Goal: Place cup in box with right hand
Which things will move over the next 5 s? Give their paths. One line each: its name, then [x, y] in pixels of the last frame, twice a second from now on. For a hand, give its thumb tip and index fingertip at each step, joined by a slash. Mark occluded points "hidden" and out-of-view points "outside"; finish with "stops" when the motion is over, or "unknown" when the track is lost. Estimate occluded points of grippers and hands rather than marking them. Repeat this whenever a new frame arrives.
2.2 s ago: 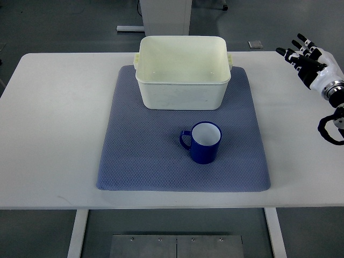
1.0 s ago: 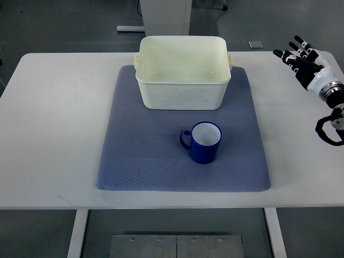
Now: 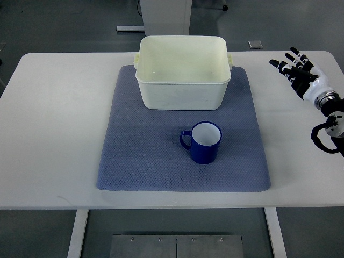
black and white robot hand: [270, 61]/[291, 48] [282, 59]/[304, 45] [293, 57]/[316, 41] [306, 66]/[329, 43] [316, 95]/[336, 56] [294, 131]/[308, 83] [267, 155]/[276, 103] [245, 162]/[251, 111] [224, 163]/[230, 111] [208, 165]/[214, 114] [196, 165]/[201, 116]

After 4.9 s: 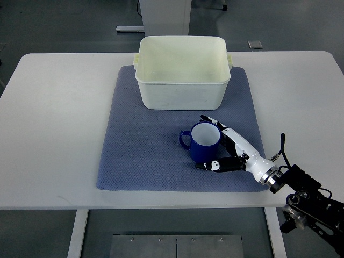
blue mug with white interior: [203, 142] [203, 143] [202, 140] [217, 130] [247, 115] [272, 81] [245, 60] [206, 49] [192, 43] [188, 44] [194, 47]
black and white robot hand: [196, 166]/[202, 116] [192, 160]/[196, 120] [191, 154]/[191, 124] [205, 143]/[206, 113] [233, 126]/[234, 96] [255, 91]/[259, 60] [229, 70]/[233, 39] [190, 57]/[198, 31] [176, 50]/[185, 26] [173, 48]/[182, 27] [178, 50]/[188, 30]

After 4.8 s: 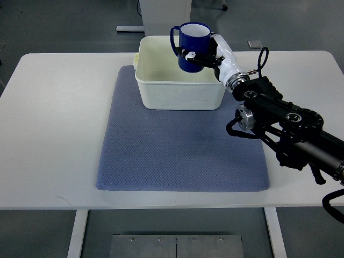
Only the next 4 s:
blue mug with white interior: [192, 47] [197, 46] [197, 61] [191, 84] stops
black and white robot hand: [176, 50]/[186, 30] [181, 50]/[192, 30] [184, 52]/[199, 29] [186, 53]/[210, 22] [194, 42]/[221, 9] [239, 41]/[267, 10] [269, 60]/[299, 34] [287, 70]/[313, 53] [276, 79]/[297, 66]

